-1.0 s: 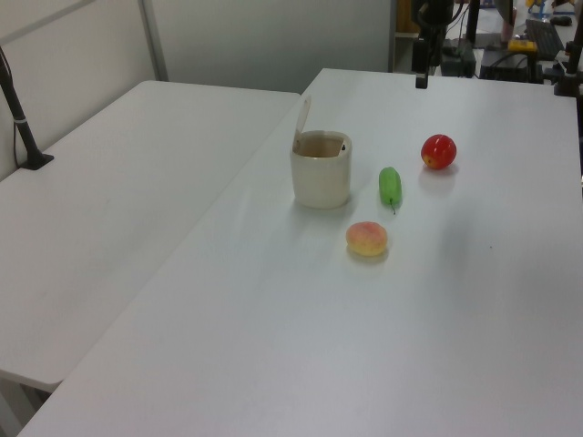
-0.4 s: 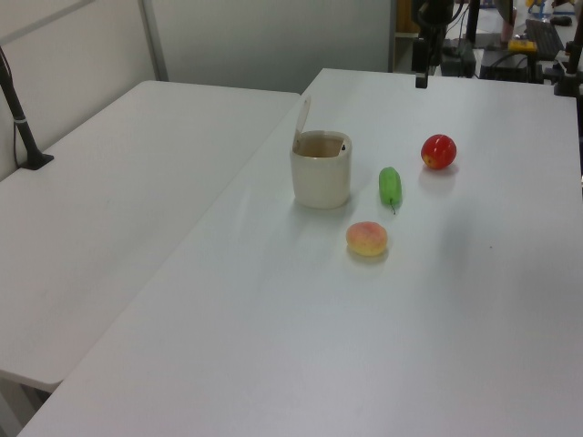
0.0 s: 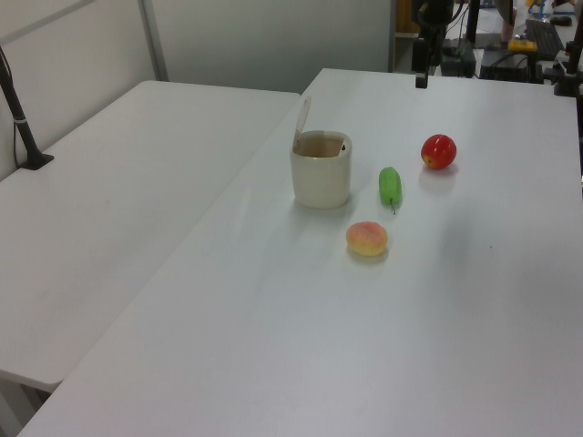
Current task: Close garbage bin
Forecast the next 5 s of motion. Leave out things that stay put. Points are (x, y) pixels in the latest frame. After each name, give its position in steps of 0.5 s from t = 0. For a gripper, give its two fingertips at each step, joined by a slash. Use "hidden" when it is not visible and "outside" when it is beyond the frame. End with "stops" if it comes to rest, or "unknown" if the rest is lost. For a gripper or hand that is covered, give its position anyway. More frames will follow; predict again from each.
white garbage bin lid: (302, 121) (302, 121) (302, 121) (302, 121) (302, 121) (302, 121) (302, 121) (307, 125) (315, 134) (319, 141) (321, 144)
gripper: (433, 66)/(421, 87) (430, 78)/(424, 88) (425, 88)/(425, 88) (390, 83)/(390, 84) (338, 74)/(338, 74) (300, 80)/(300, 80) (295, 92)/(295, 92) (302, 103)/(302, 103) (327, 123)/(327, 123) (334, 133)/(334, 134) (336, 142)/(336, 143)

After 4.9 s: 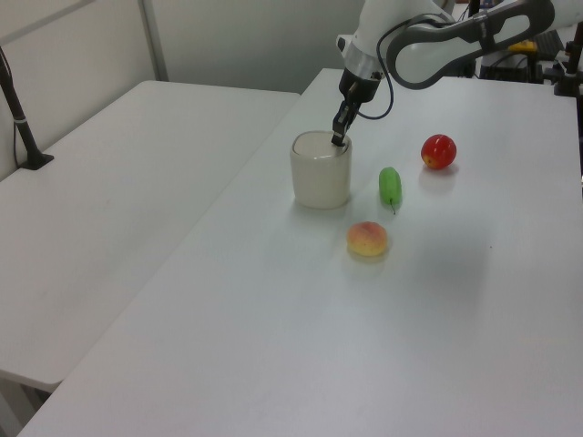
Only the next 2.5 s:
gripper: (336, 142)/(336, 142) (336, 143)/(336, 143) (336, 139)/(336, 139) (375, 114)/(375, 114) (429, 82)/(428, 82) (454, 63)/(449, 70)

